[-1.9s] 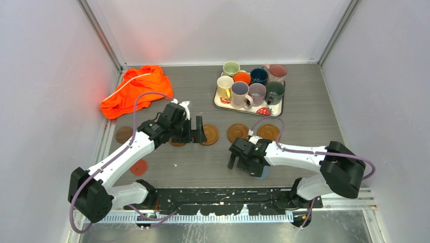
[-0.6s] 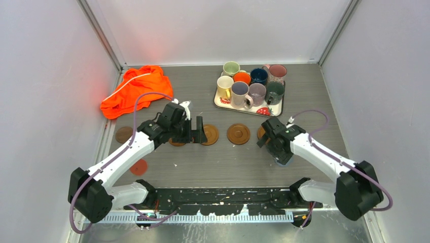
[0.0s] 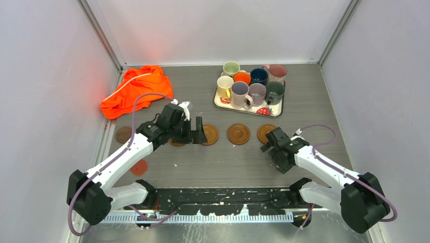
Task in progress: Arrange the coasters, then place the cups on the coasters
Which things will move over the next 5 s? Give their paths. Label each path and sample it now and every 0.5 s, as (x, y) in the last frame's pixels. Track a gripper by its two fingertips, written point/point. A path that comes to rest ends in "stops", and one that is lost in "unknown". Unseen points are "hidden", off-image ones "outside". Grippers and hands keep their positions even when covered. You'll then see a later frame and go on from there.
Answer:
blue coaster: hidden hidden hidden (289, 144) (290, 142) (294, 138) (297, 136) stops
robot's left gripper: (188, 140)/(206, 140) (188, 140)/(206, 140) (188, 140)/(206, 140) (188, 140)/(206, 140) (188, 140)/(206, 140) (188, 140)/(206, 140) (187, 140)/(205, 140) (174, 136)/(193, 132) (144, 151)/(159, 137) (129, 167)/(137, 148) (125, 177)/(129, 158)
robot's right gripper: (265, 152)/(278, 167) (269, 146)/(280, 163) (278, 138)/(286, 156) (281, 134)/(288, 152) (274, 129)/(281, 146) (283, 126)/(289, 143) (285, 126)/(293, 143) (282, 122)/(294, 138) (255, 118)/(273, 128) (252, 122)/(271, 129) (250, 123)/(269, 130)

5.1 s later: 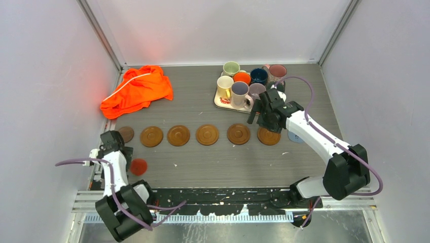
red coaster: (138, 167) (138, 167) (140, 166) (146, 161) (148, 160) (148, 160) (148, 160) (150, 160) (162, 162) (186, 162) (196, 163)
robot's left gripper: (125, 177)/(128, 158) (127, 174)/(129, 157) (129, 174)/(131, 160) (143, 169)/(146, 157) (143, 172)/(148, 157) (136, 170)/(142, 153) (137, 168)/(143, 151) (139, 166)/(144, 152) (152, 167)/(159, 154) (176, 165)/(185, 153) (182, 160)/(195, 146)
robot's right gripper: (250, 123)/(269, 130) (249, 123)/(267, 130) (249, 125)/(267, 132) (249, 127)/(268, 133) (250, 127)/(268, 134) (250, 127)/(268, 134) (249, 127)/(267, 134) (248, 128)/(267, 134) (248, 129)/(266, 135) (249, 131)/(267, 137) (245, 136)/(264, 140)

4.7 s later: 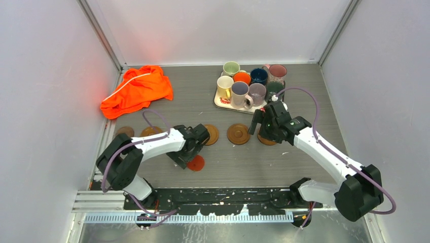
red coaster: (196, 163) (196, 163) (196, 163) (196, 163) (196, 163) (196, 164) (196, 164) (199, 163) (206, 163) (226, 159) (251, 160)
robot's left gripper: (185, 165)/(195, 152) (166, 146)/(179, 130) (148, 128)/(165, 114) (148, 125)/(165, 112) (149, 124)/(165, 112) (149, 124)/(166, 112) (150, 123)/(166, 111) (150, 124)/(167, 112) (152, 124)/(168, 113) (154, 125)/(169, 113) (157, 124)/(172, 112)
robot's right gripper: (249, 132)/(267, 138) (232, 143)/(251, 142) (194, 165)/(209, 153) (189, 169)/(202, 154) (189, 170)/(201, 155) (188, 170)/(200, 156) (188, 169)/(201, 155) (190, 168)/(205, 156) (195, 168)/(209, 157) (215, 160)/(232, 154) (241, 159)/(259, 159)

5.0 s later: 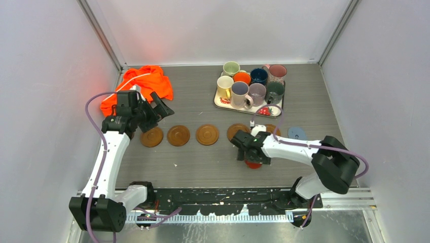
red coaster: (253, 160) (260, 160) (266, 160) (272, 159) (273, 159) (275, 159) (278, 158) (278, 158) (279, 158) (286, 158) (293, 158)
robot's right gripper: (245, 158)/(264, 161) (259, 157)/(277, 164) (270, 146)/(287, 157) (256, 150)/(274, 159) (253, 156)/(260, 162) (265, 158)/(270, 163) (278, 157)/(283, 164) (269, 157)/(277, 165) (266, 158)/(273, 165) (271, 156)/(276, 165) (280, 154)/(285, 163)

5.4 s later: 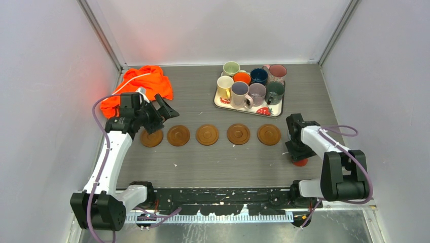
red coaster: (300, 158) (304, 160) (306, 161) (306, 161) (306, 162) (308, 162) (313, 162) (313, 162) (313, 162) (313, 162) (313, 159)
robot's left gripper: (164, 125)/(178, 114) (167, 125)/(182, 113) (169, 125)/(183, 114) (169, 125)/(184, 114) stops
robot's right gripper: (291, 153)/(295, 162) (303, 153)/(307, 162) (311, 146)/(315, 157) (307, 151)/(312, 166) (295, 160)/(300, 169) (297, 162)/(301, 170) (304, 157)/(307, 165) (311, 145)/(318, 158) (310, 155)/(316, 173) (311, 154)/(315, 172) (315, 150)/(319, 169)

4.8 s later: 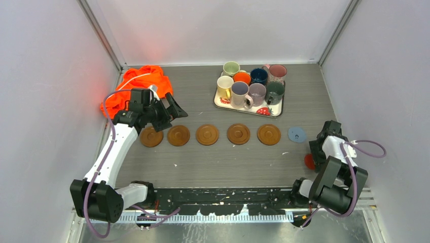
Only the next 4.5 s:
red coaster: (313, 161) (312, 155) (311, 154) (311, 154) (312, 154) (314, 151) (315, 146) (316, 142) hidden (317, 140)
robot's right gripper: (313, 153)/(317, 171) (319, 143)/(321, 162) (319, 143)/(323, 162) (305, 150)/(310, 168) (305, 151)/(310, 167) (312, 145)/(316, 159) (317, 138)/(320, 152) (319, 133)/(322, 147) (307, 134)/(312, 148) (306, 132)/(311, 146)

